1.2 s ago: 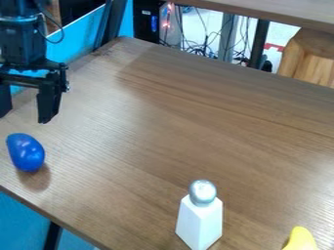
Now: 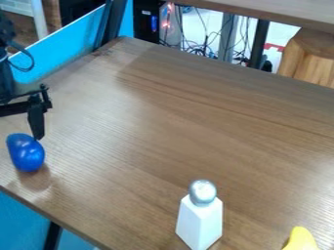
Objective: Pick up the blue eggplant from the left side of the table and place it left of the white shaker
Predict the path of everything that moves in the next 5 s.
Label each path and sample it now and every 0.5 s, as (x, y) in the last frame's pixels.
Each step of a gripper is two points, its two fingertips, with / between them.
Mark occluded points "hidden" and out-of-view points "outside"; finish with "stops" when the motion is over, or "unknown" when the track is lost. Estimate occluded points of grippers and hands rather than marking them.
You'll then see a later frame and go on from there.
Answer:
blue toy eggplant: (26, 152) (16, 153) (10, 156) (12, 164) (57, 148) (111, 150) (133, 168) (139, 179) (138, 184) stops
black robot gripper: (0, 147)/(39, 139) (0, 154)/(37, 146) (0, 159)/(31, 154) (0, 162)/(34, 161) (51, 144)/(82, 147) (110, 144)/(138, 153) (133, 162)/(159, 173) (138, 172)/(166, 185) (133, 177)/(166, 192) (143, 155)/(178, 173) (163, 116)/(201, 137)

